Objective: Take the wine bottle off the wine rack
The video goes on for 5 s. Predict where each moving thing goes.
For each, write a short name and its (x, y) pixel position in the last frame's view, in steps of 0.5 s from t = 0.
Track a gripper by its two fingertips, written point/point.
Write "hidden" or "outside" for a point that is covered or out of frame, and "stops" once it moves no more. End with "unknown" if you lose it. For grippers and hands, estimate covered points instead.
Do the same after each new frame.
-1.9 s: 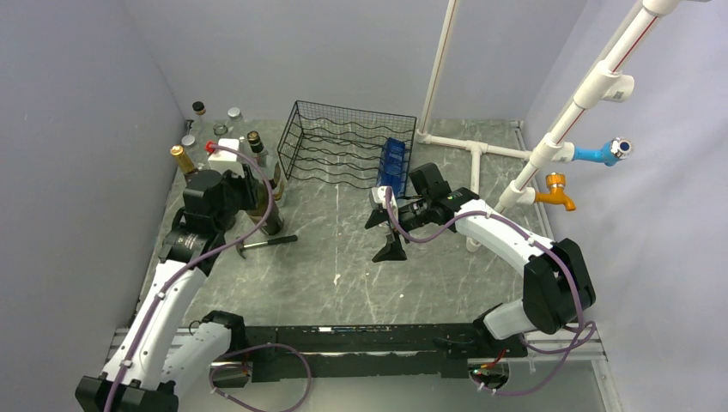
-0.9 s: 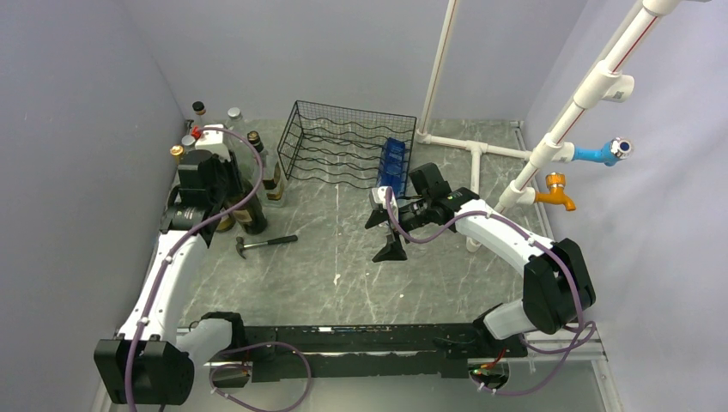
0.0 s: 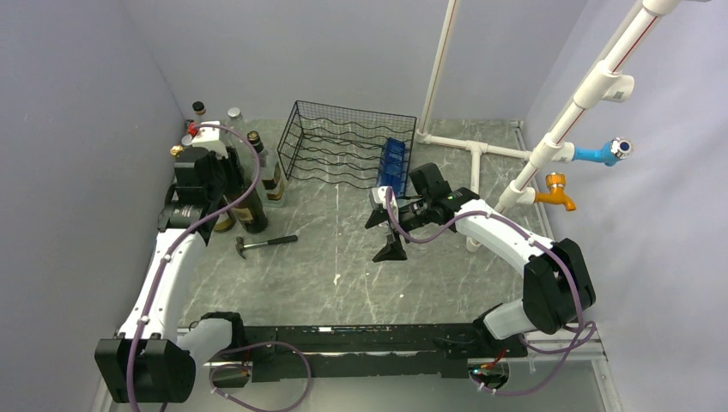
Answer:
robot's left gripper: (226, 171)/(242, 169) (214, 166)/(247, 163) (216, 173)/(252, 170) (253, 198)/(279, 197) (277, 210)/(297, 210) (300, 218)/(320, 220) (316, 225)/(338, 229) (335, 224)/(359, 232) (362, 205)/(388, 215) (374, 194)/(404, 203) (372, 195)/(399, 203)
robot's right gripper: (373, 259)/(365, 228) (373, 259)/(366, 227) (375, 260)/(367, 228) (376, 258)/(370, 226) (376, 254)/(370, 223) (376, 245)/(373, 214) (374, 230)/(379, 202) (377, 193)/(400, 179) (393, 170)/(422, 170) (402, 164)/(431, 168) (408, 167)/(437, 173)

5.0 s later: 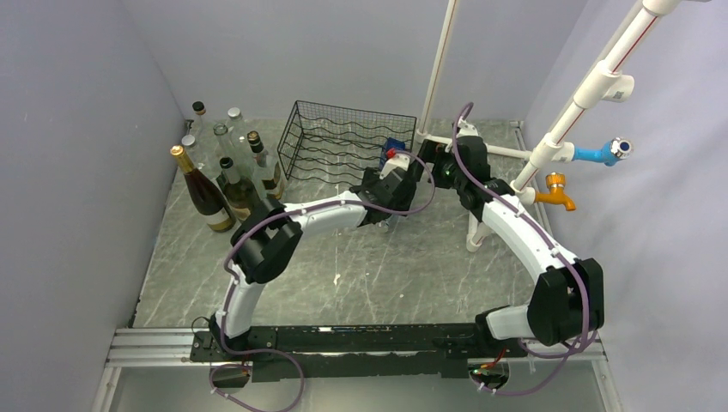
blue square glass bottle: (391, 178) (391, 178) (389, 180) (380, 192) (364, 214) (357, 235) (359, 252) (362, 262) (366, 266) (371, 266) (373, 266)
robot's left gripper: (372, 195)/(399, 202) (375, 194)/(400, 200) (375, 197)/(395, 202) (363, 212)/(383, 219) (340, 234)/(360, 243) (329, 250)/(348, 261) (328, 260)/(343, 276) (337, 260)/(348, 280) (342, 260)/(351, 280) (347, 261)/(356, 281) (343, 256)/(358, 280)
robot's right gripper: (408, 167)/(437, 173) (414, 167)/(443, 175) (413, 169)/(442, 177) (407, 171)/(435, 178) (396, 175)/(423, 177) (386, 197)/(405, 184) (392, 258)/(385, 221) (385, 276)/(370, 241) (383, 279)/(370, 248) (379, 275)/(371, 253) (380, 275)/(372, 254)

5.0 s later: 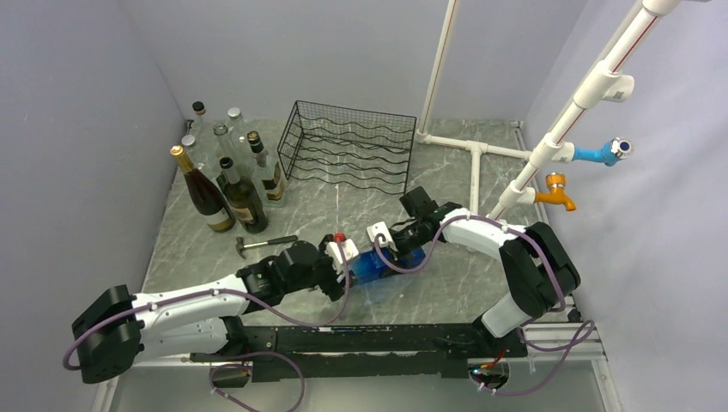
blue square glass bottle: (373, 266) (377, 258) (375, 248) (369, 241) (369, 241) (366, 242) (364, 243) (360, 243) (348, 238) (321, 221) (303, 205)
robot's left gripper: (344, 258)/(357, 281) (326, 241)/(351, 260) (303, 253)/(323, 247) (314, 251)/(335, 238) (324, 240)/(338, 225) (332, 240)/(340, 224) (333, 236)/(339, 222) (330, 228)/(341, 219) (322, 216)/(338, 214) (310, 196)/(332, 204) (289, 177)/(312, 183)
robot's right gripper: (380, 275)/(372, 254) (384, 269)/(379, 250) (378, 258)/(376, 240) (372, 254)/(372, 237) (371, 253)/(371, 237) (370, 252)/(370, 236) (370, 252)/(370, 235) (371, 262)/(366, 237) (379, 256)/(370, 225) (383, 252)/(375, 220) (384, 254)/(376, 222)

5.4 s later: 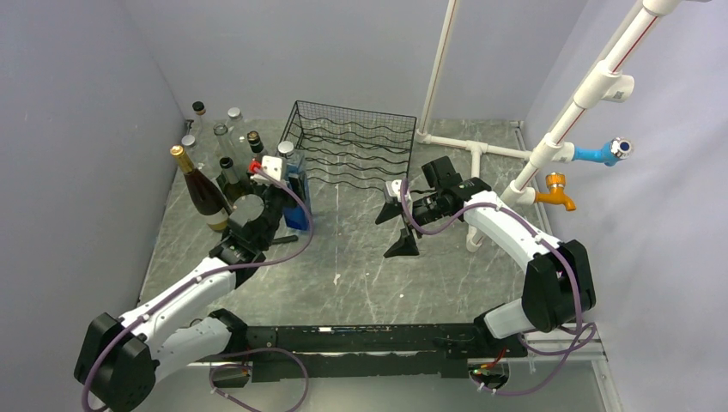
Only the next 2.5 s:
robot's left gripper: (279, 166)/(303, 170) (275, 164)/(298, 167) (275, 169)/(297, 172) (266, 166)/(296, 169) (256, 159)/(293, 162) (242, 168)/(281, 176)
robot's right gripper: (384, 255)/(376, 223) (384, 255)/(376, 224) (384, 256)/(376, 224) (385, 256)/(376, 225) (386, 257)/(379, 226) (390, 238)/(394, 204)

